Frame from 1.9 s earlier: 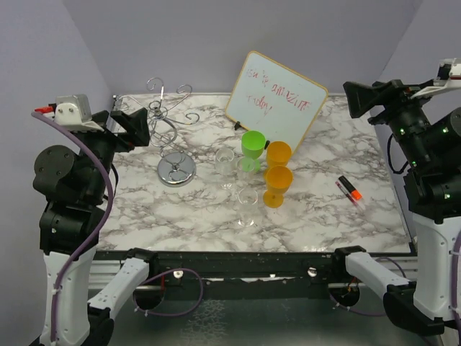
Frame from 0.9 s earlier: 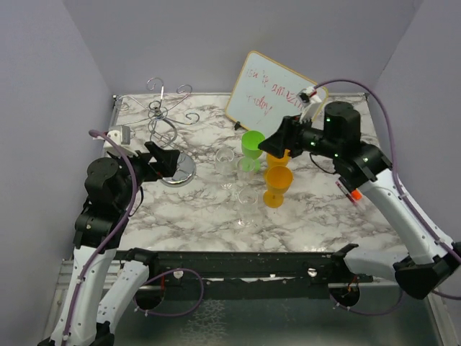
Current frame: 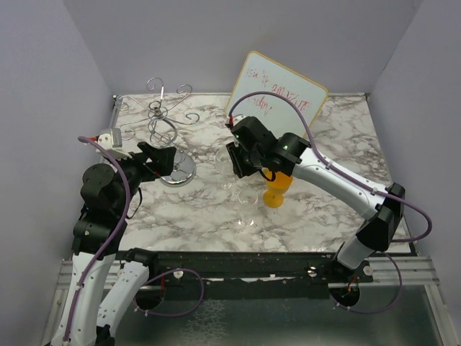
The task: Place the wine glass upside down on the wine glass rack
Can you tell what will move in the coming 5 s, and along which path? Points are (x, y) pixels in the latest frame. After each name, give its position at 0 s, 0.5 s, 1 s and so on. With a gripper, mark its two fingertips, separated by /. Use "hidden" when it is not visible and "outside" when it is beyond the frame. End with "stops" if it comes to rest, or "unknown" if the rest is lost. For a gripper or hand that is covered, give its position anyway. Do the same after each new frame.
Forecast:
clear champagne flute: (246, 178) (244, 179) (233, 184) (212, 173) (197, 168) (187, 172) (178, 176) (173, 176) (175, 177) (172, 180) (167, 186)
robot's left gripper: (150, 151)/(174, 147) (149, 149)/(172, 144) (149, 151)/(169, 142) (153, 161)/(164, 146) (163, 181)/(166, 163) (158, 188)/(157, 173) (156, 186)/(155, 171) (155, 177)/(154, 172) (152, 166)/(152, 166) (147, 156)/(147, 156) (164, 157)/(164, 157)
robot's right gripper: (235, 171)/(242, 167) (236, 171)/(236, 171) (228, 173)/(229, 173) (221, 159)/(222, 159) (207, 170)/(208, 169) (197, 176)/(198, 176) (194, 177)/(194, 176) (194, 181)/(194, 180) (198, 192)/(202, 181) (214, 185)/(226, 170) (179, 189)/(187, 174)

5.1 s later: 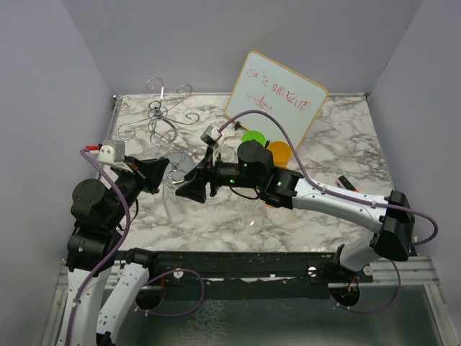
clear champagne flute: (169, 187) (175, 191) (178, 192) (194, 175) (216, 134) (218, 112) (200, 101) (189, 97) (187, 97) (186, 111) (190, 117)
robot's left gripper: (168, 158)/(168, 158) (179, 163)/(179, 163) (182, 163)/(182, 163) (169, 156)/(188, 169) (134, 135)/(160, 138) (125, 130)/(152, 129) (132, 126)/(158, 123) (133, 126)/(159, 122) (134, 127)/(161, 123) (136, 126)/(163, 121) (139, 124)/(165, 119)
robot's right gripper: (176, 192)/(184, 178) (170, 183)/(173, 176) (171, 182)/(172, 180) (189, 168)/(191, 166) (219, 120)/(223, 119) (216, 101)/(218, 99) (194, 97)/(196, 96) (184, 96)/(186, 94) (181, 97)/(182, 95) (179, 111)/(180, 109) (185, 115)/(186, 112)

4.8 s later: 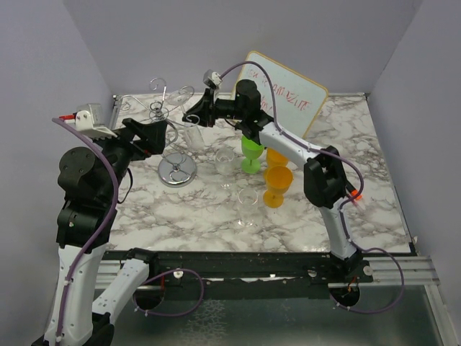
clear champagne flute: (189, 121) (193, 110) stops
green plastic wine glass: (252, 150) (252, 150) (252, 150) (252, 150) (252, 150) (252, 150) (252, 150) (250, 151) (255, 135) (266, 120) (280, 112)
robot's left gripper: (138, 124)/(165, 120) (139, 124)/(165, 119) (140, 125)/(166, 121) (144, 125)/(170, 122) (146, 125)/(173, 127) (150, 130)/(176, 133) (152, 134)/(178, 135) (153, 132)/(178, 135) (152, 132)/(177, 133) (168, 124)/(185, 118) (209, 111)/(218, 98)
robot's right gripper: (183, 118)/(184, 116) (187, 105)/(188, 103) (187, 98)/(188, 96) (184, 112)/(187, 107) (197, 120)/(205, 109) (229, 125)/(243, 120) (239, 145)/(250, 142) (240, 149)/(241, 149) (241, 135)/(242, 134) (268, 121)/(268, 121) (286, 121)/(286, 121)

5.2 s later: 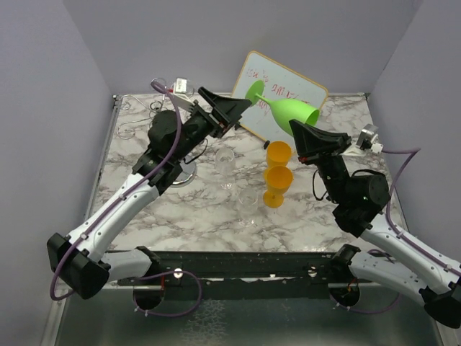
green plastic wine glass: (286, 109) (283, 113) (274, 112) (268, 111) (263, 97) (256, 115) (257, 126) (259, 130) (267, 123) stops
robot's left gripper: (240, 113)/(248, 100) (259, 108)/(264, 96) (254, 98)/(255, 93) (250, 93)/(250, 93) (258, 76)/(258, 76) (263, 98)/(263, 98) (268, 120)/(268, 120) (266, 119)/(268, 121) (245, 116)/(266, 133) (250, 113)/(263, 112) (263, 116)/(264, 116)
robot's right gripper: (293, 119)/(293, 119) (293, 122)/(293, 122) (282, 126)/(282, 126) (270, 135)/(277, 127) (278, 129)/(293, 127) (294, 114)/(307, 114) (269, 105)/(281, 112) (268, 113)/(268, 113) (272, 113)/(272, 113) (280, 112)/(280, 112) (275, 115)/(275, 115)

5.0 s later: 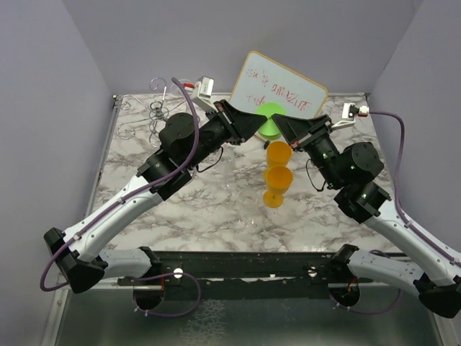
green plastic wine glass: (270, 122) (254, 112) (241, 70) (186, 40) (125, 58) (138, 89) (147, 99) (158, 102) (165, 101) (163, 96) (157, 97)
robot's left gripper: (263, 116)/(265, 116) (257, 110)/(257, 110) (247, 74)/(247, 74) (190, 35)/(190, 35) (123, 47)/(123, 47) (132, 73)/(132, 73) (135, 80)/(135, 80) (146, 82)/(146, 82) (153, 80)/(153, 80) (152, 77)/(152, 77) (147, 77)/(147, 77)
robot's right gripper: (275, 115)/(275, 115) (271, 113)/(277, 117) (288, 115)/(294, 119) (287, 115)/(294, 119) (279, 117)/(289, 121) (276, 120)/(287, 124) stops

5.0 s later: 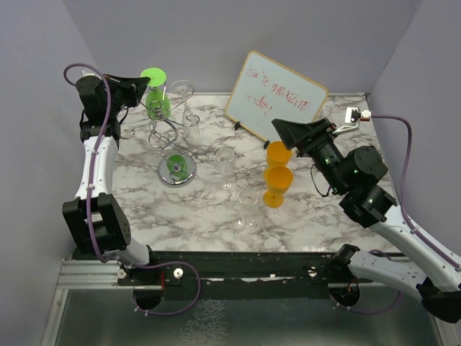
green plastic wine glass: (157, 97) (154, 102) (160, 104) stops
clear wine glass: (225, 167) (225, 167) (225, 167) (225, 167) (225, 167) (225, 167) (225, 167) (223, 167) (209, 169) (195, 172) (183, 179)
robot's left gripper: (147, 77)/(147, 77) (144, 82)/(145, 81) (136, 86)/(139, 78) (127, 96)/(141, 83) (158, 125)/(180, 135) (181, 163)/(198, 180) (171, 171)/(189, 168) (171, 178)/(184, 167) (177, 184)/(183, 166) (183, 194)/(182, 172) (182, 188)/(178, 173)
robot's right gripper: (275, 120)/(284, 123) (275, 120)/(285, 124) (275, 122)/(284, 125) (265, 126)/(278, 128) (234, 144)/(250, 140) (221, 160)/(232, 156) (212, 159)/(221, 155) (216, 163)/(219, 162) (216, 171)/(218, 169) (200, 179)/(202, 177) (190, 188)/(192, 185)

